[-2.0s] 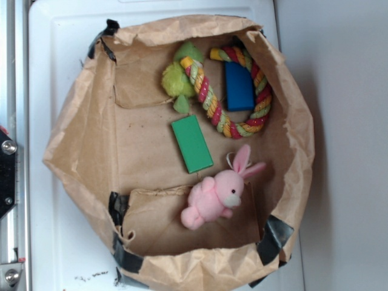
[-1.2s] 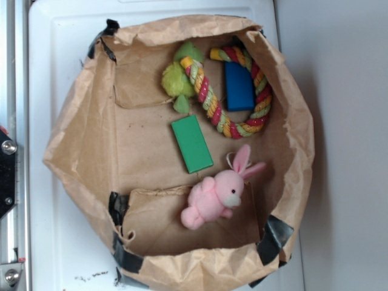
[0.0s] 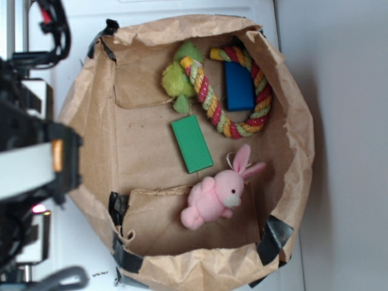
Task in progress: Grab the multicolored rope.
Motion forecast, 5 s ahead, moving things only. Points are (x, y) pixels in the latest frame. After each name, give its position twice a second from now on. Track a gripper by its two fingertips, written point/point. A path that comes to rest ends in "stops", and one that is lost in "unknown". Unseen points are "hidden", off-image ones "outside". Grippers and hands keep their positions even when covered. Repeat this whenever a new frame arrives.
gripper: (44, 227)/(44, 103) (32, 233)/(65, 123) (26, 230)/(60, 117) (23, 229)/(58, 115) (23, 229)/(58, 115) (104, 231)/(129, 109) (123, 220)/(167, 109) (146, 208)/(198, 106) (172, 195)/(224, 101) (191, 184)/(243, 97) (183, 177)/(229, 96)

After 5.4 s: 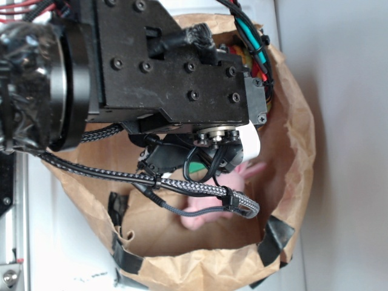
gripper: (176, 171)/(218, 96) (176, 171)/(218, 96) (177, 167)/(221, 92) (189, 142)/(233, 72) (194, 133)/(238, 65) (190, 132)/(232, 69) (186, 132)/(227, 72) (190, 130)/(229, 74) (198, 120)/(223, 84) (205, 111)/(216, 94) (198, 112)/(208, 98)

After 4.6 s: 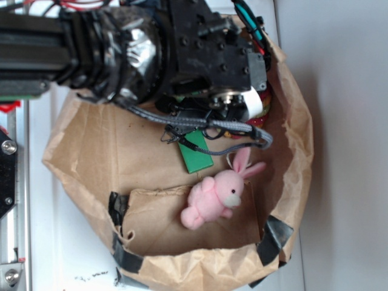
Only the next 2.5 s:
multicolored rope: (230, 93) (223, 97) (209, 99) (192, 102) (177, 107) (165, 112)
gripper: (206, 109)/(215, 95) (195, 114)/(204, 99) (174, 120)/(183, 104) (160, 127)/(167, 109) (154, 135)/(159, 115) (149, 142)/(152, 121)

